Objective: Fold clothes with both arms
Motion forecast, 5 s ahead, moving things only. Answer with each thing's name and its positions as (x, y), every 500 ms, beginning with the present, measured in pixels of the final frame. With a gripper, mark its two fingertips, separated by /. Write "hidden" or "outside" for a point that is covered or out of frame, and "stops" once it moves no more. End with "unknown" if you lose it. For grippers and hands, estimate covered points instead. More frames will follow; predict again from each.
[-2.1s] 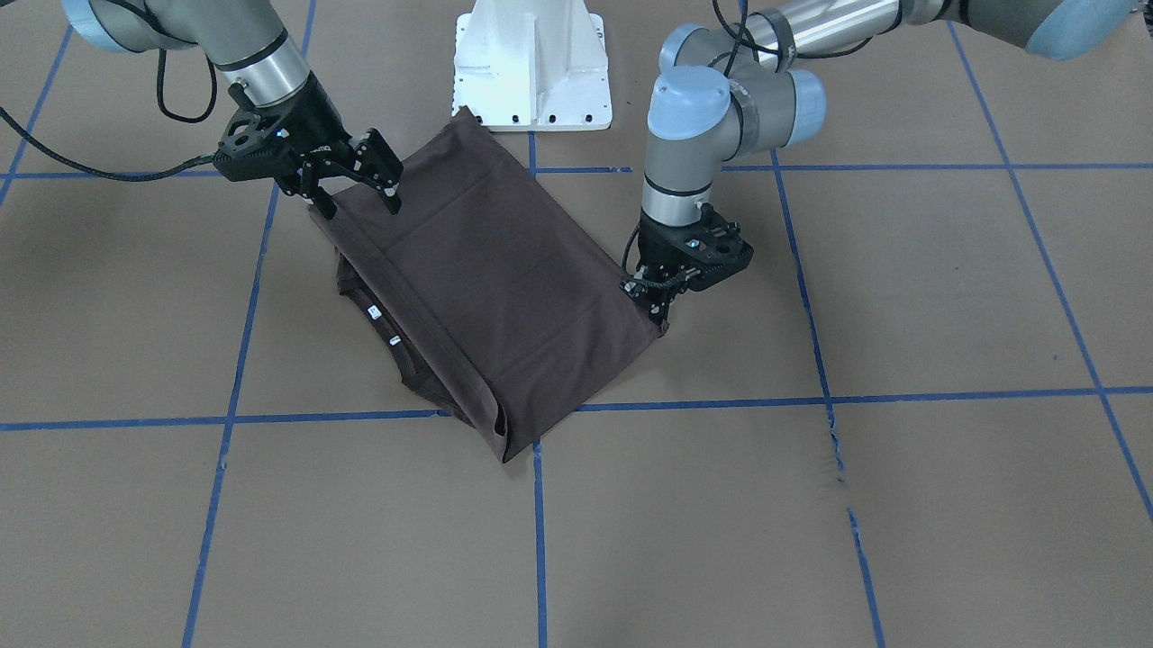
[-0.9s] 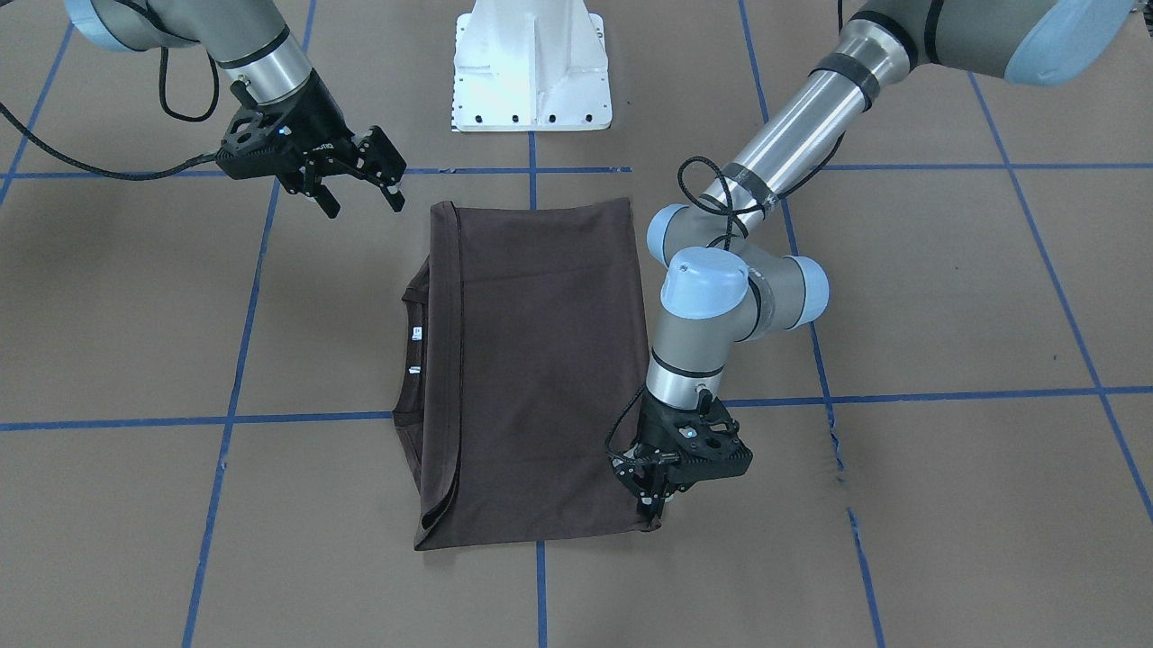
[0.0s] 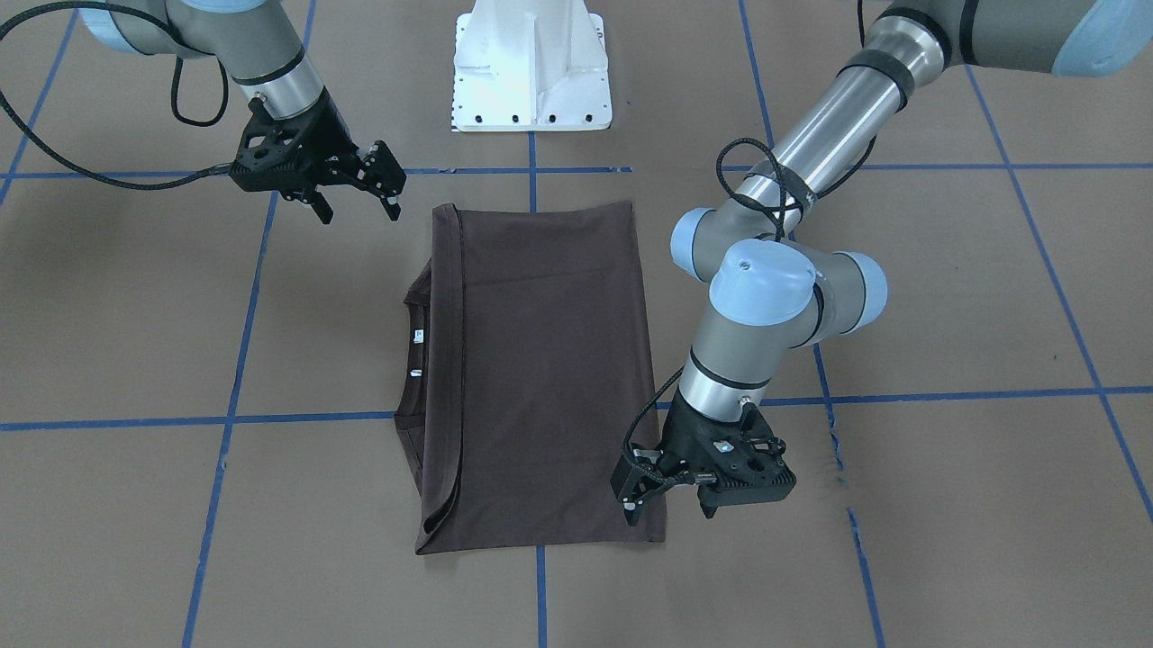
robot's left gripper: (701, 517)/(630, 522) (716, 437)/(646, 439) (717, 416)/(646, 417) (707, 397)/(635, 397) (703, 387)/(631, 386) stops
robot's right gripper: (396, 218)/(334, 221) (427, 225)/(362, 230) (445, 235)/(381, 241) (461, 234)/(400, 241) (464, 220)/(405, 225) (463, 218)/(405, 222) (454, 219)/(397, 220) (443, 224)/(385, 224) (414, 238)/(353, 236) (396, 239)/(333, 239) (455, 264)/(393, 270)

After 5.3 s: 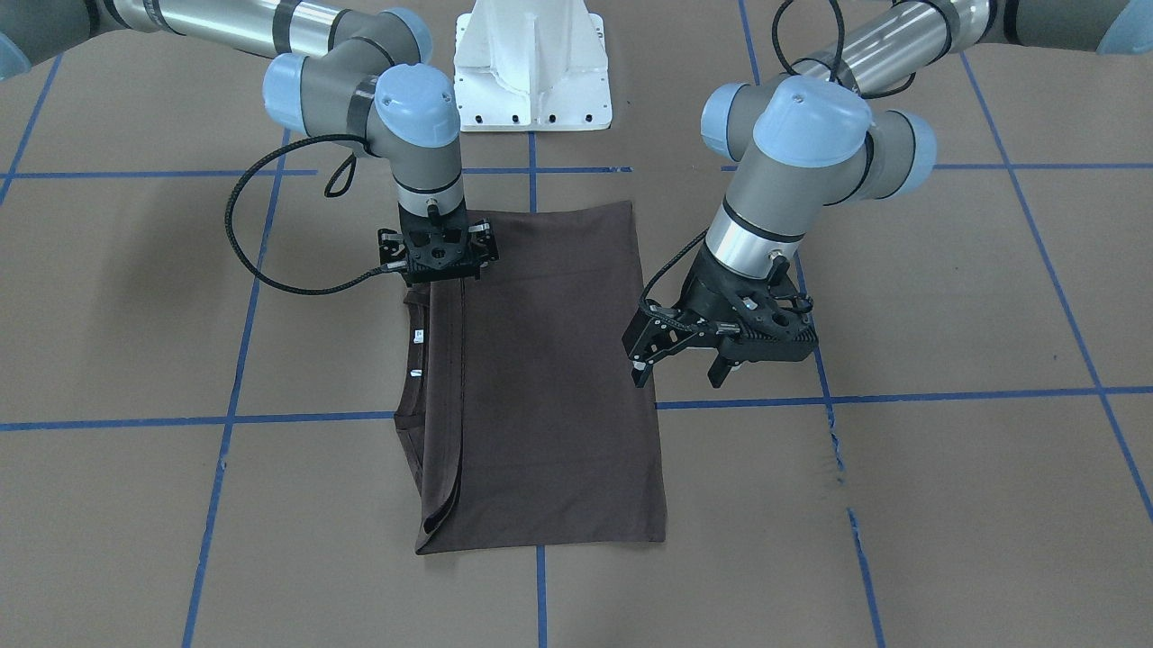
robot's left gripper: (708, 385)/(637, 383) (708, 385)/(638, 383) (708, 385)/(637, 383) (707, 385)/(636, 383) (705, 385)/(635, 383) (704, 384)/(633, 382) (701, 381)/(630, 379) (696, 346)/(626, 341) (695, 320)/(625, 310) (712, 315)/(643, 306) (718, 268)/(661, 268)
robot's right gripper: (473, 275)/(412, 283) (471, 269)/(412, 275) (459, 265)/(399, 269) (446, 266)/(387, 269) (422, 271)/(360, 274) (378, 279)/(314, 283) (397, 290)/(329, 297) (418, 285)/(349, 295) (417, 286)/(348, 296) (418, 277)/(348, 289) (425, 244)/(353, 256)

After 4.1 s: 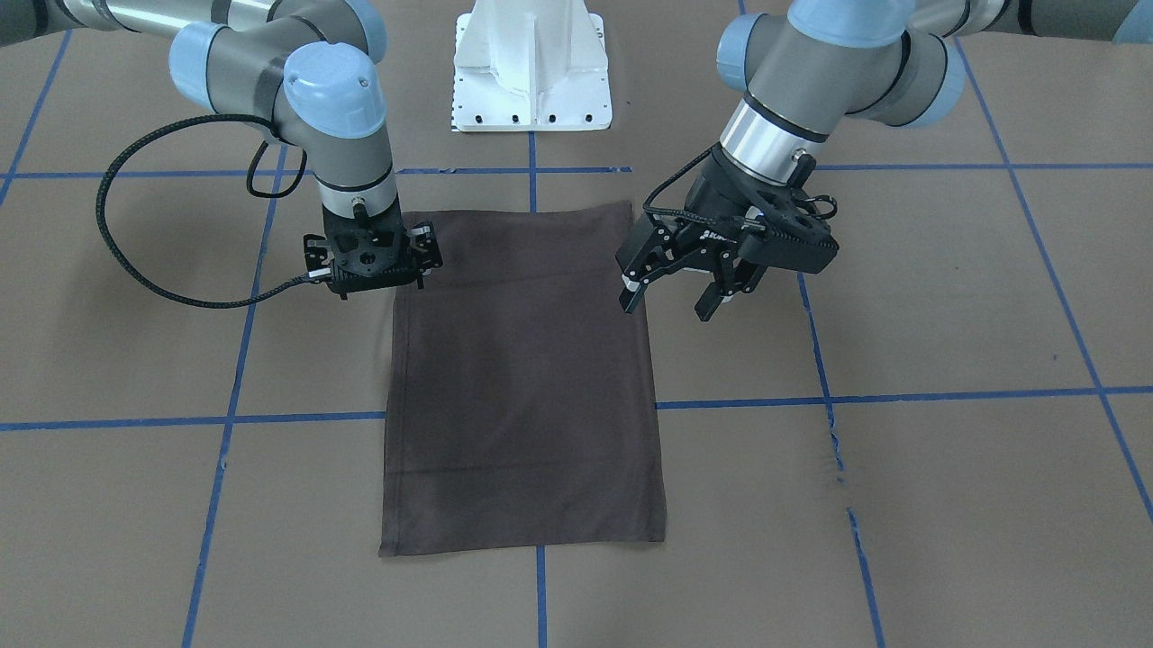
robot's left gripper: (695, 318)/(625, 309) (724, 304)/(658, 296) (699, 257)/(645, 261) (657, 223)/(609, 236) (643, 205)/(599, 219) (640, 207)/(601, 219) (635, 212)/(604, 221) (622, 214)/(606, 219) stops
robot's right gripper: (417, 285)/(348, 295) (418, 270)/(347, 282) (430, 235)/(358, 246) (435, 222)/(364, 233) (436, 222)/(365, 233) (435, 224)/(363, 234) (434, 224)/(362, 235) (432, 225)/(361, 235) (424, 229)/(354, 237) (438, 223)/(375, 216) (455, 239)/(405, 221)

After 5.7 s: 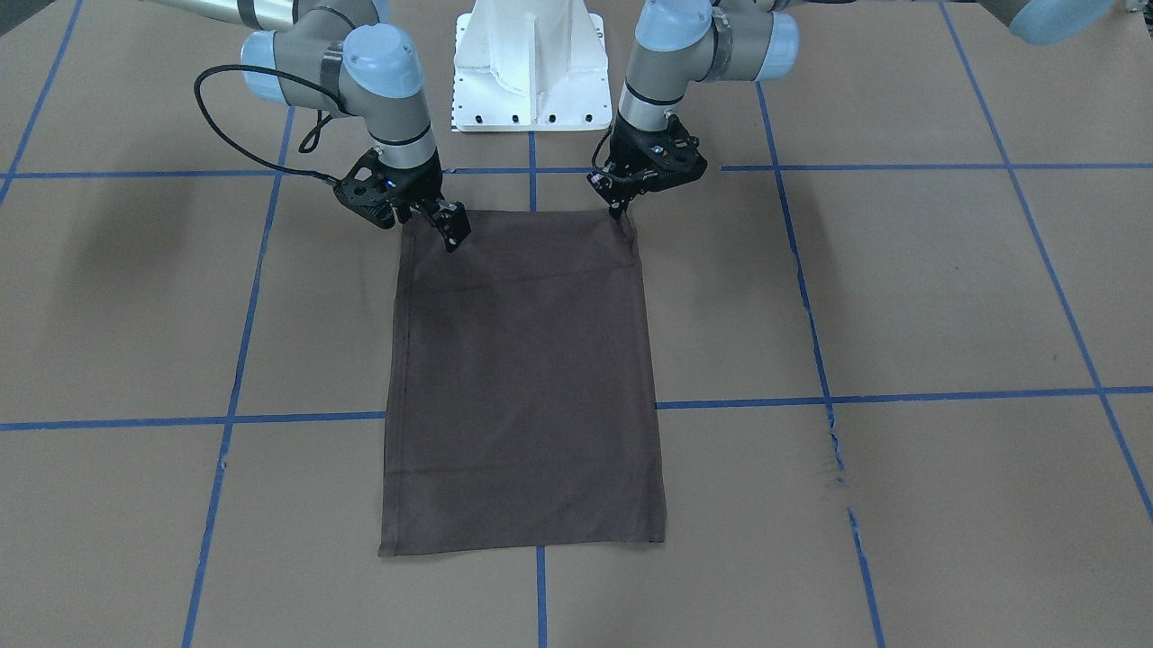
dark brown T-shirt: (522, 382) (522, 382) (522, 383) (522, 383) (520, 382) (518, 380) (515, 379) (510, 378) (516, 338) (525, 294) (545, 275)
robot's left gripper: (615, 218)/(614, 219) (617, 219)/(616, 220) (617, 220)/(616, 220) (617, 220)/(616, 220) (618, 220)/(617, 220) (618, 220)/(617, 220) (618, 220)/(617, 221) (618, 220)/(617, 220) (612, 196)/(611, 196) (619, 111)/(618, 111) (620, 85)/(618, 85)
robot's right gripper: (452, 248)/(408, 222) (461, 243)/(420, 214) (464, 240)/(424, 210) (465, 245)/(426, 214) (465, 243)/(428, 215) (464, 240)/(436, 218) (463, 237)/(446, 224) (461, 233)/(458, 231) (464, 214)/(462, 213) (469, 157)/(467, 156) (483, 168)/(480, 167)

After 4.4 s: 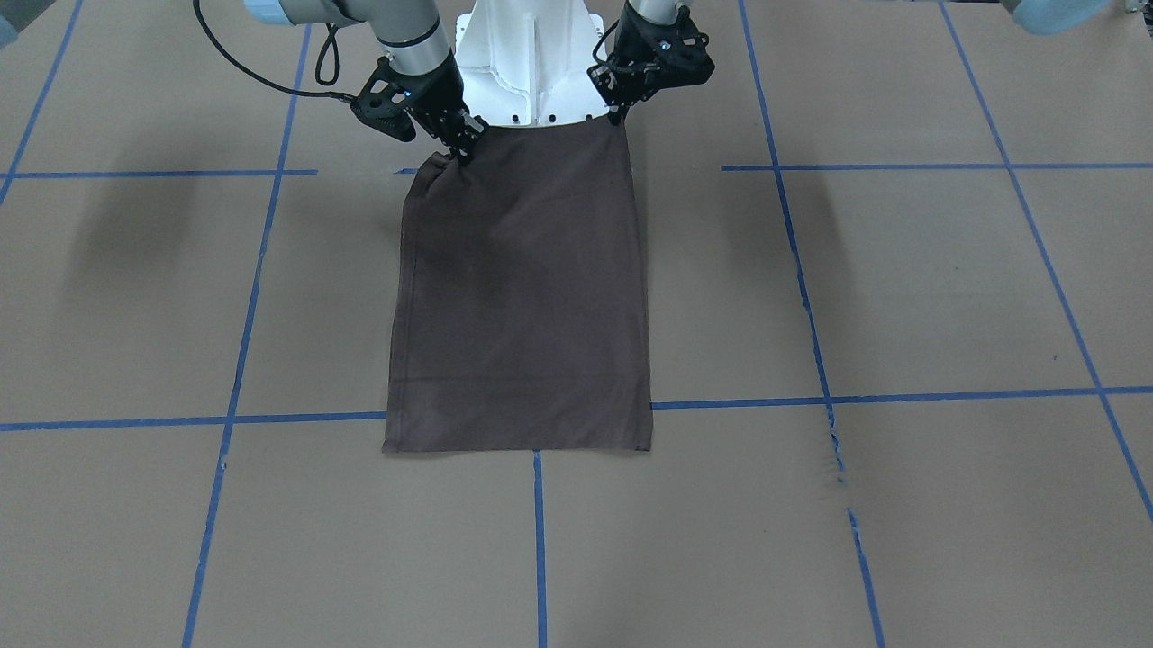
dark brown T-shirt: (522, 297) (543, 278) (551, 284) (550, 307) (550, 331) stops
robot's left gripper: (615, 124)/(614, 124) (622, 81)/(621, 81) (626, 167)/(624, 167) (657, 250)/(656, 250) (653, 280)/(652, 280) (726, 387)/(688, 401) (780, 401)/(717, 419) (933, 396)/(860, 399) outside/(1133, 354) outside outside
robot's right gripper: (467, 162)/(464, 161) (482, 163)/(479, 162) (485, 211)/(483, 210) (492, 275)/(489, 274) (495, 308)/(492, 306) (489, 428)/(460, 406) (434, 482)/(377, 442) (191, 498)/(117, 474) outside outside outside

